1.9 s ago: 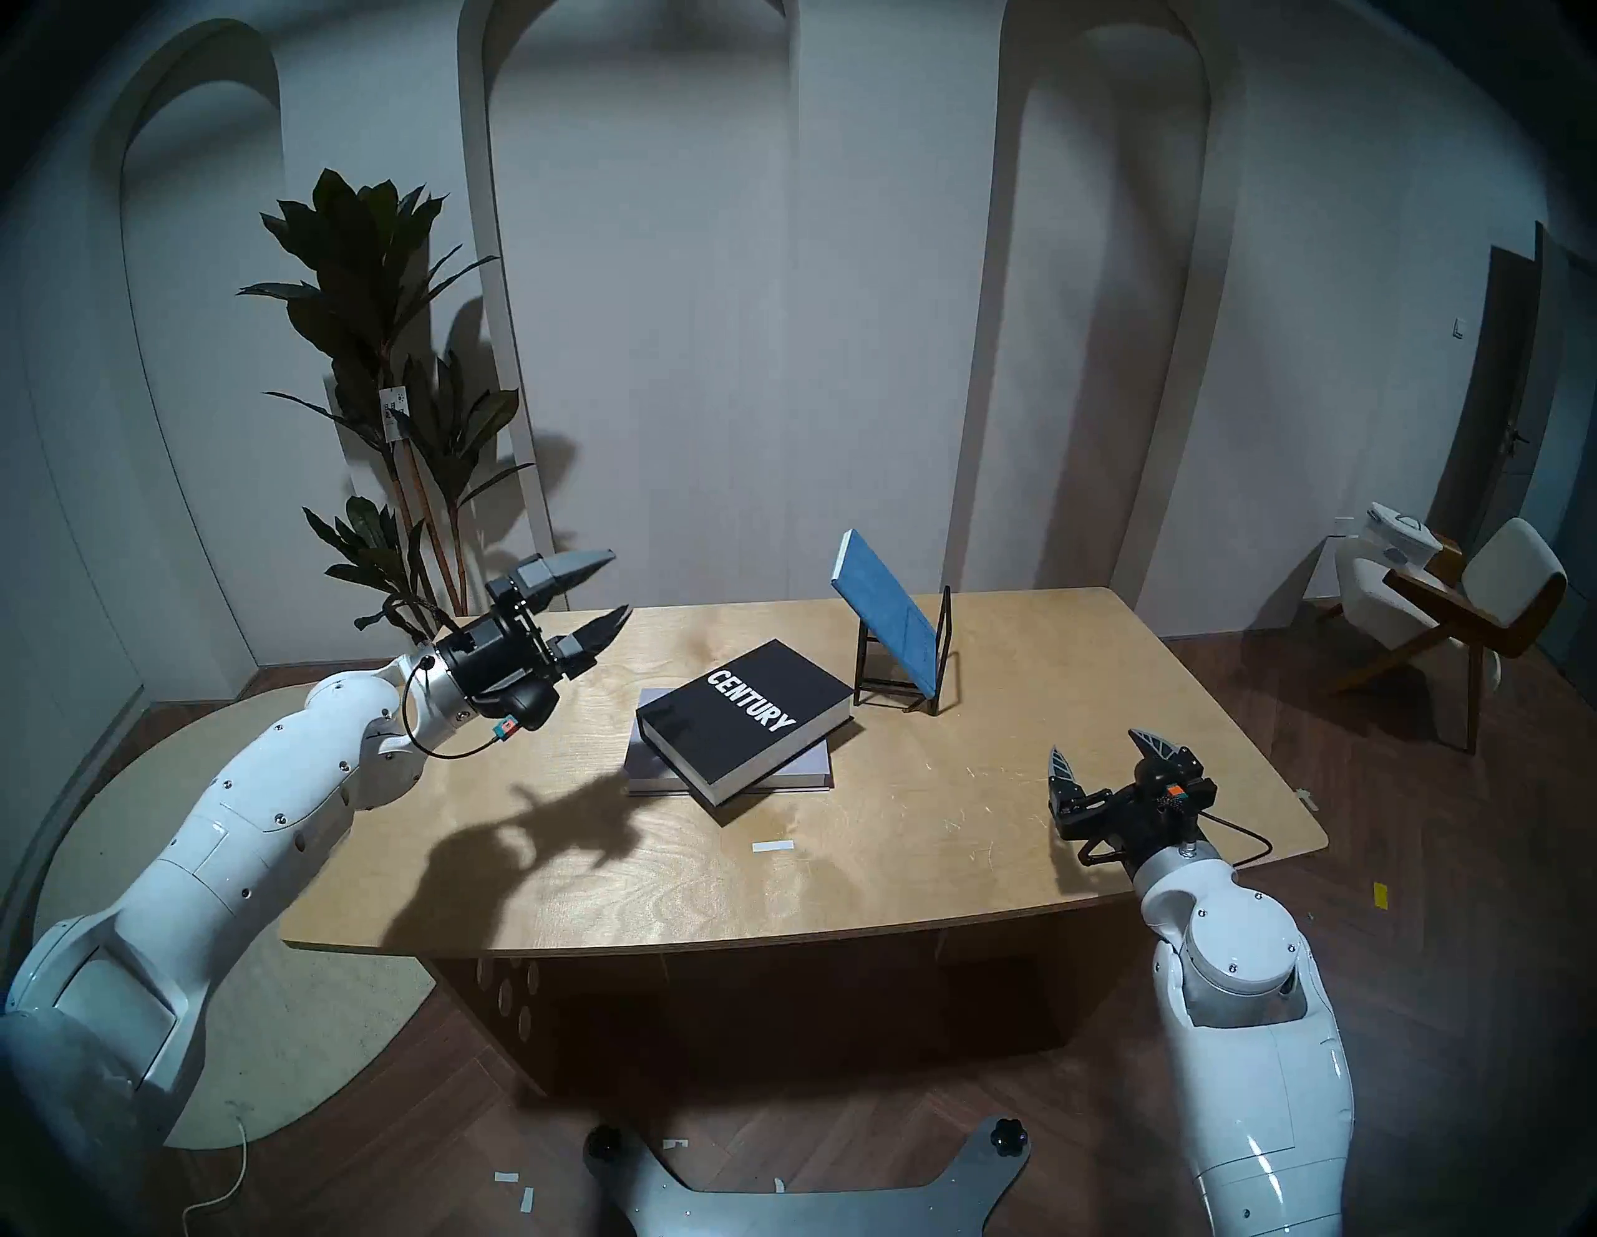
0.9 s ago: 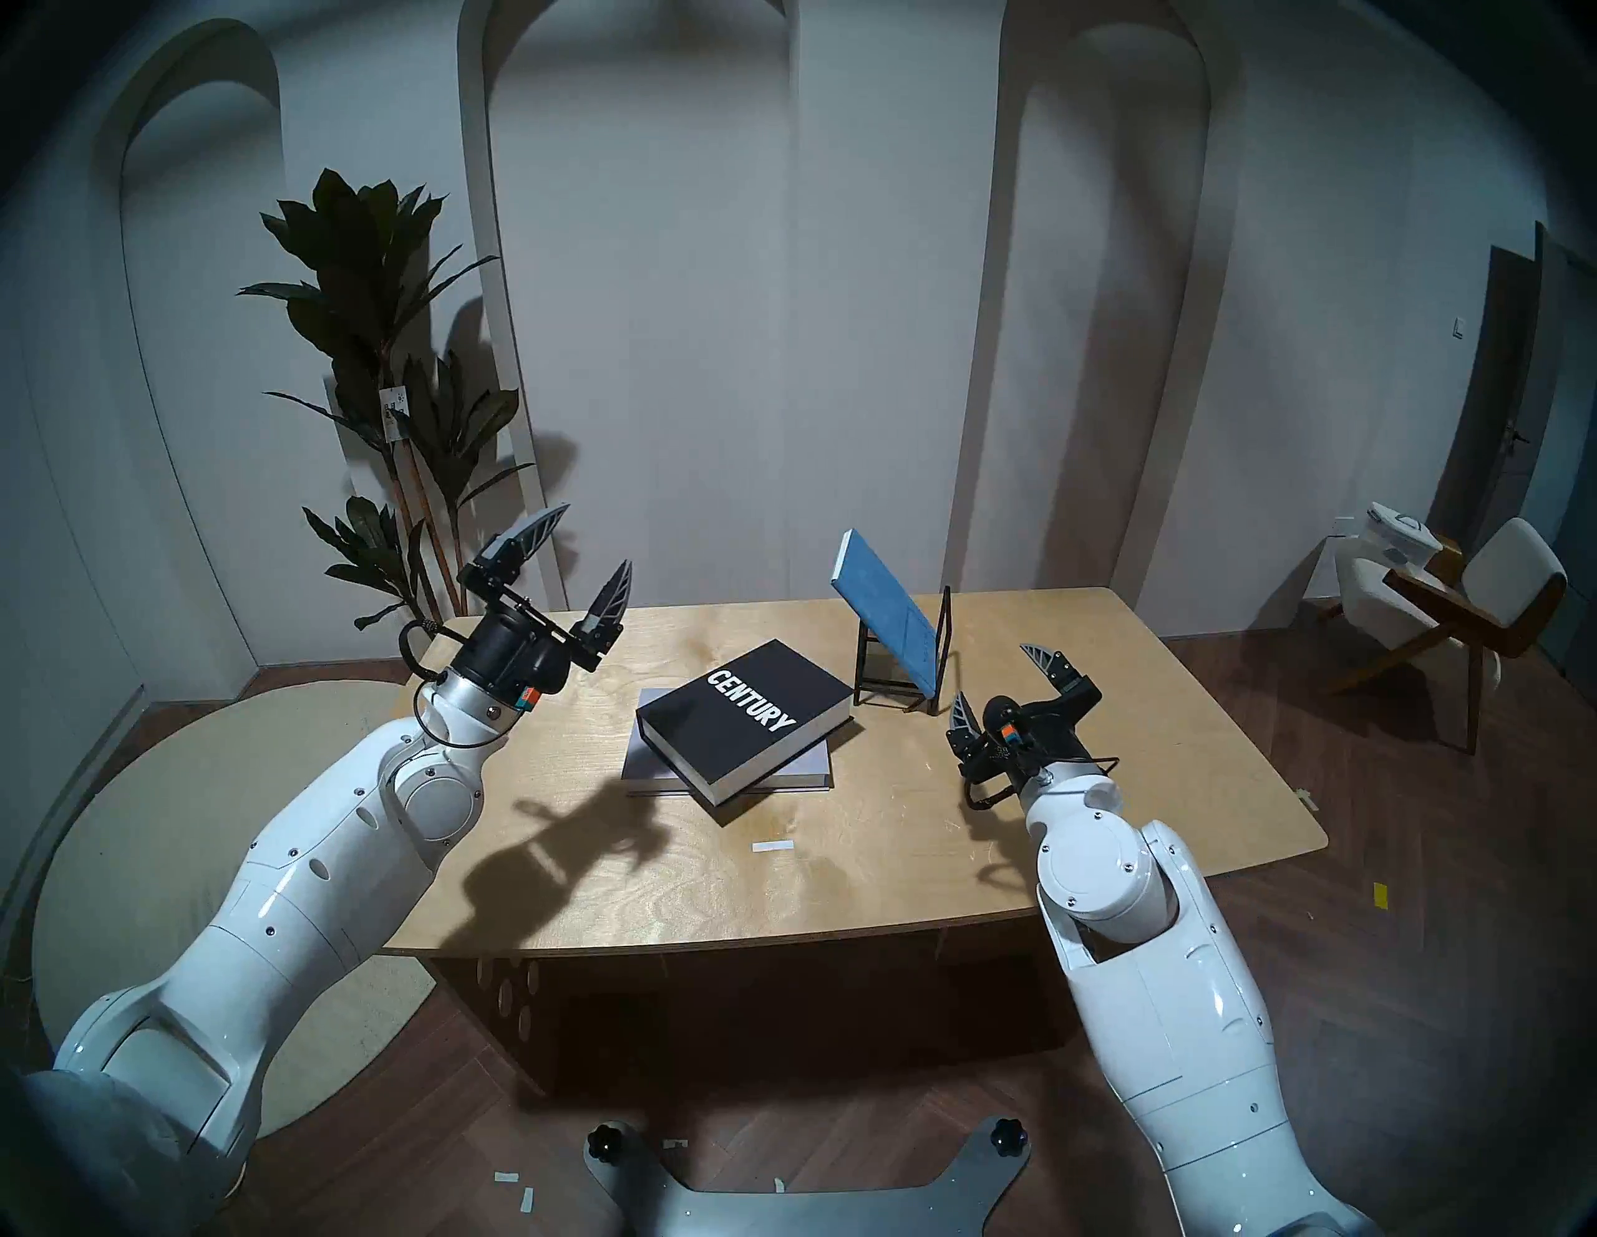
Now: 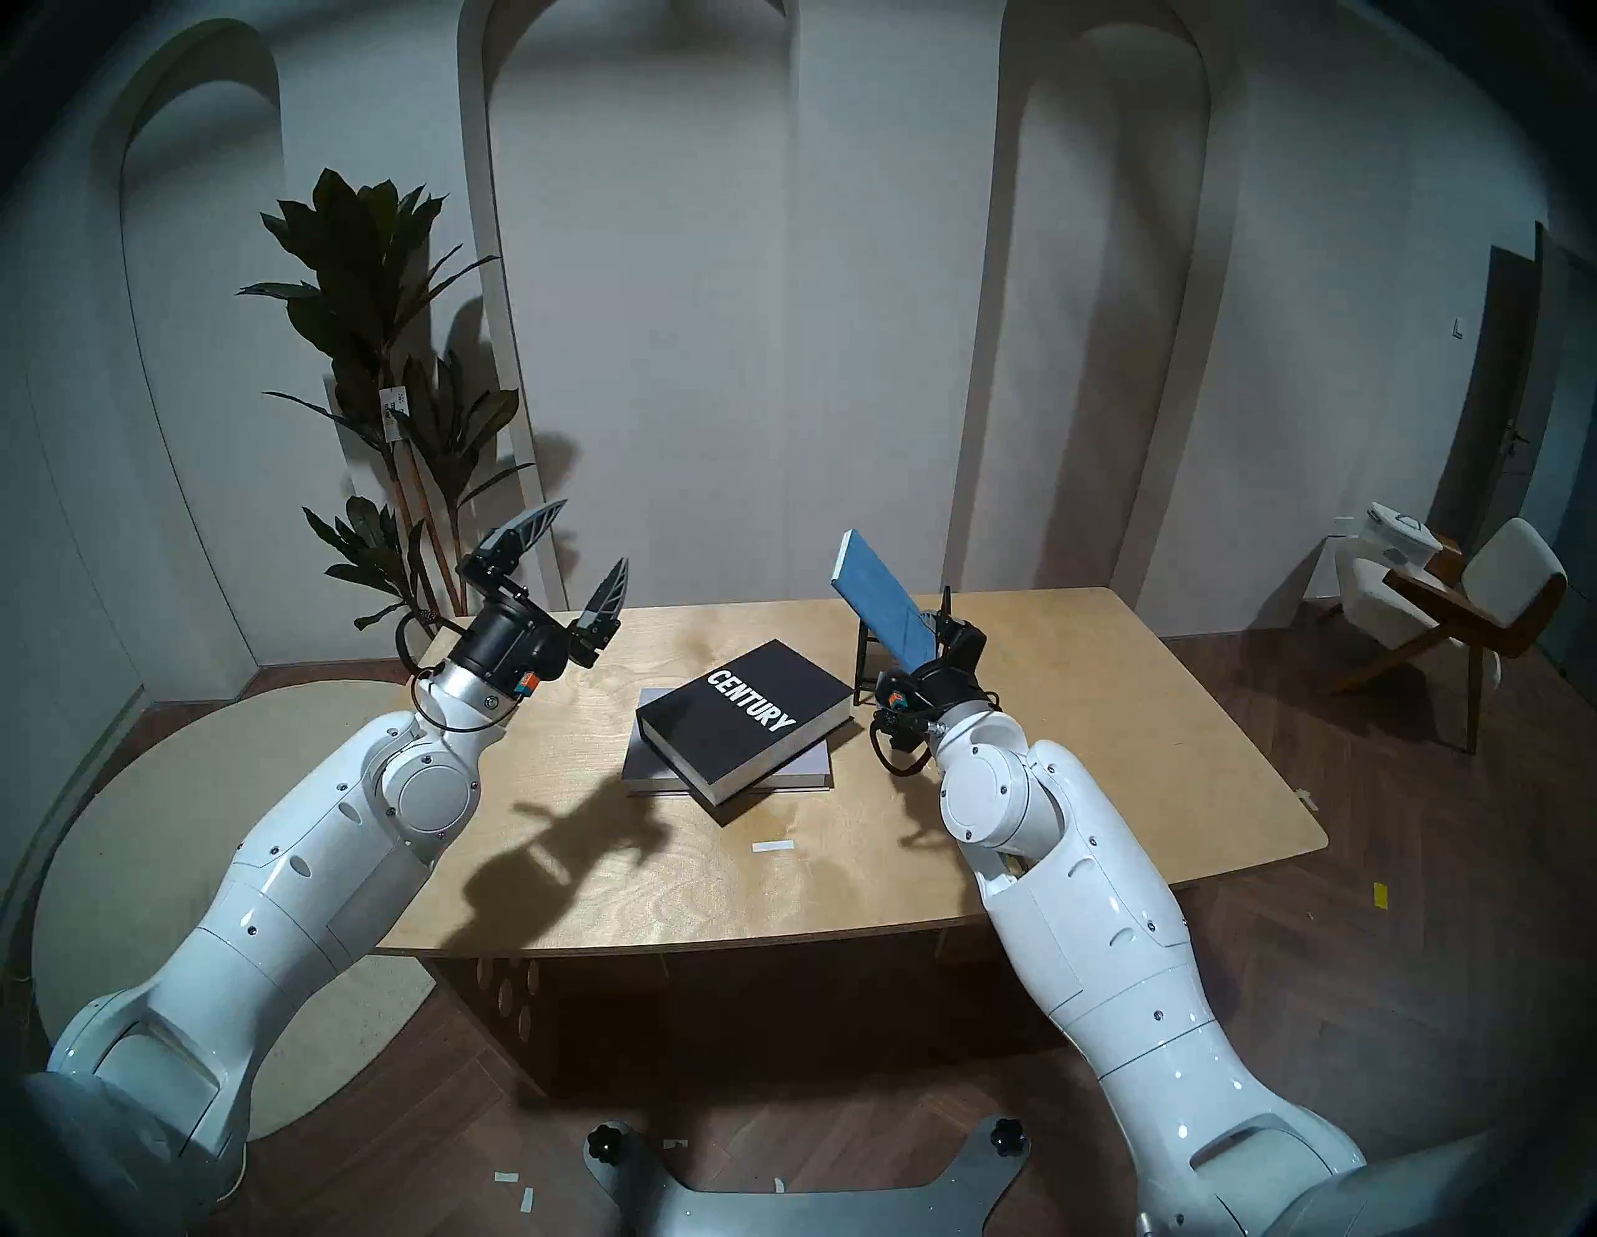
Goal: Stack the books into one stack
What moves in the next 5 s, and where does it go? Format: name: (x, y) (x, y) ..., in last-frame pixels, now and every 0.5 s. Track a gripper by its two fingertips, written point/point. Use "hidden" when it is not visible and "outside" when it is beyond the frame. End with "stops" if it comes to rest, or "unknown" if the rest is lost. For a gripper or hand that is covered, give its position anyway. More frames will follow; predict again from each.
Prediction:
robot's right gripper: (924, 617)/(888, 672) (931, 608)/(903, 664) (931, 599)/(903, 653) (910, 577)/(875, 626) (931, 583)/(886, 627) (917, 608)/(871, 651) (917, 635)/(878, 683) (921, 611)/(886, 662) (925, 620)/(893, 672) (917, 614)/(888, 666) (919, 605)/(885, 652)

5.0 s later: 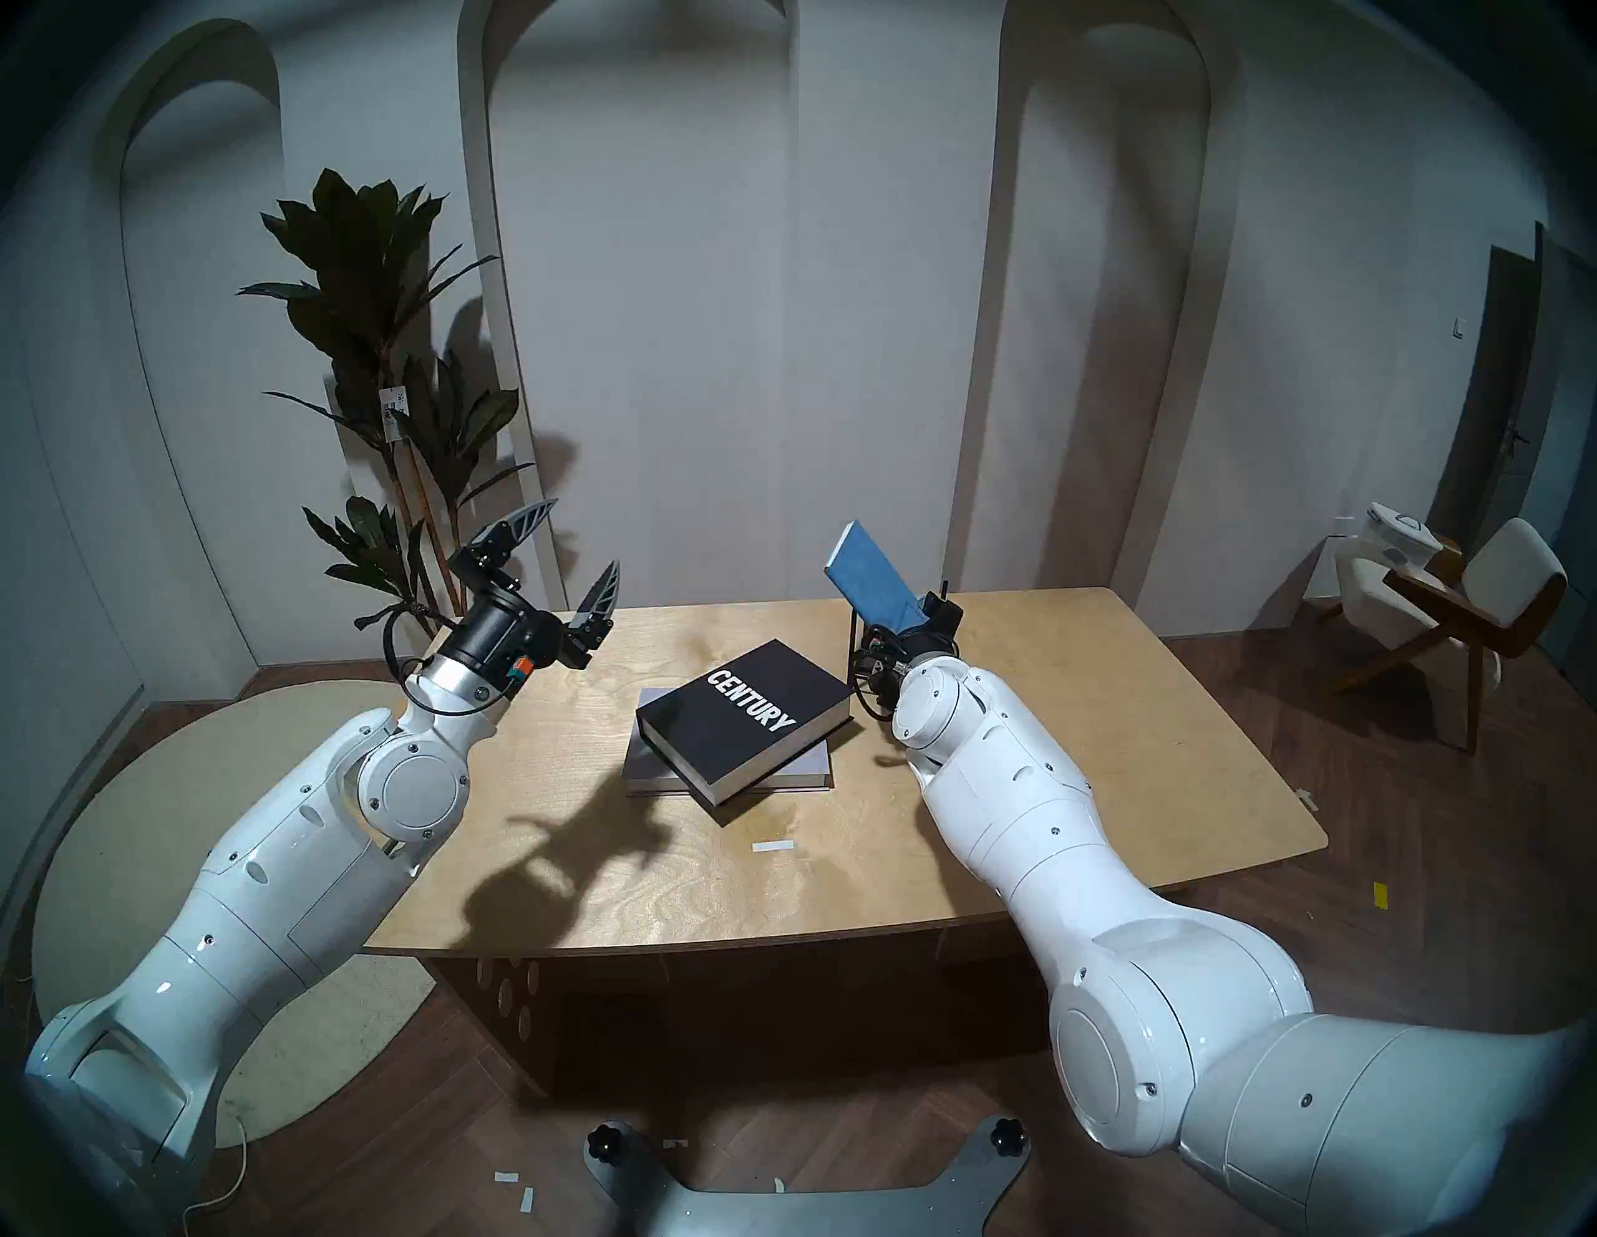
blue book: (883, 599) (886, 599) (908, 591) (905, 557) (903, 522) (884, 498) (841, 492) (795, 525) (757, 595) (753, 663) (760, 694)
black wire book stand: (896, 648) (898, 648) (923, 648) (940, 651) (956, 654) stops
robot's right gripper: (919, 605)/(885, 652) (923, 613)/(896, 641) (931, 618)/(928, 621) (941, 610)/(938, 614) (941, 571)/(937, 574) (922, 524)/(919, 528) (881, 531)/(878, 534) (830, 550)/(827, 553) (802, 601)/(800, 605) (803, 680)/(802, 684) (820, 657)/(804, 719)

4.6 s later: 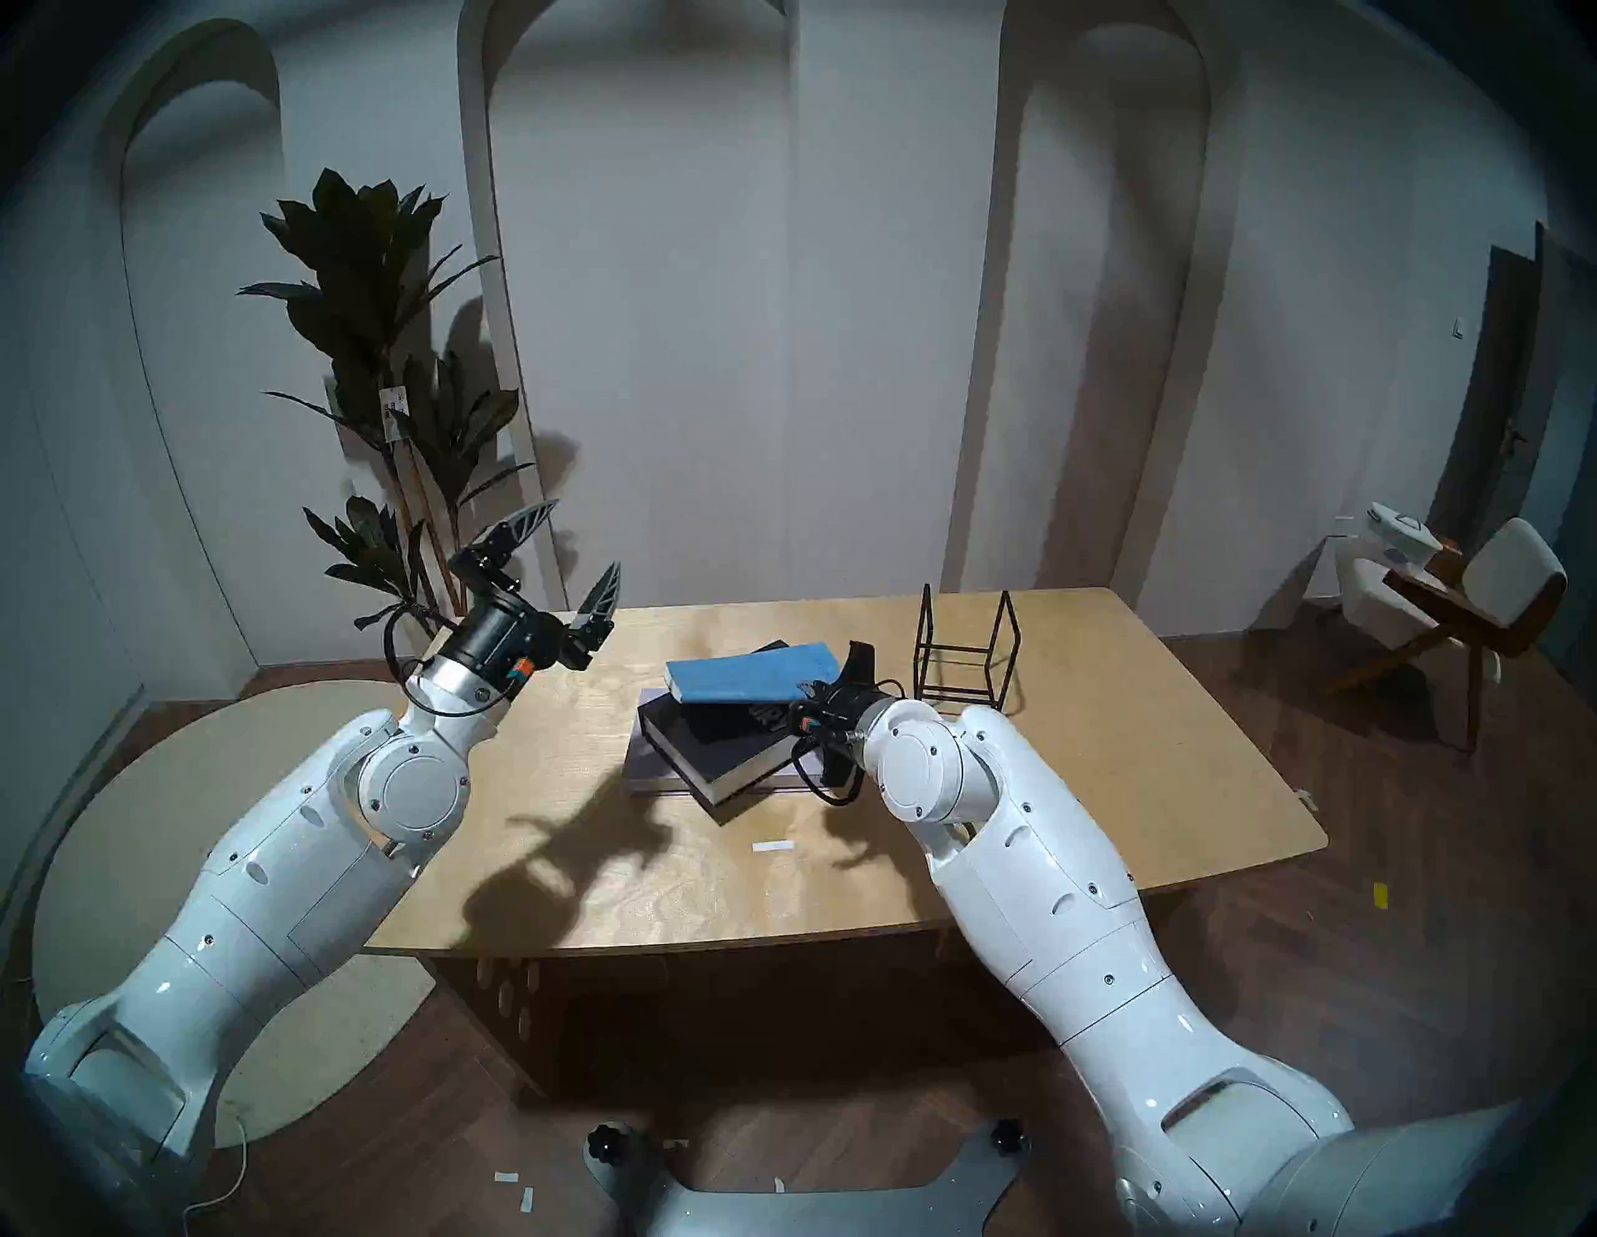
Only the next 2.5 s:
robot's right gripper: (804, 688)/(804, 692) (823, 659)/(807, 724) (826, 656)/(803, 724) (905, 591)/(848, 637) (979, 554)/(906, 573) (1073, 594)/(999, 589)

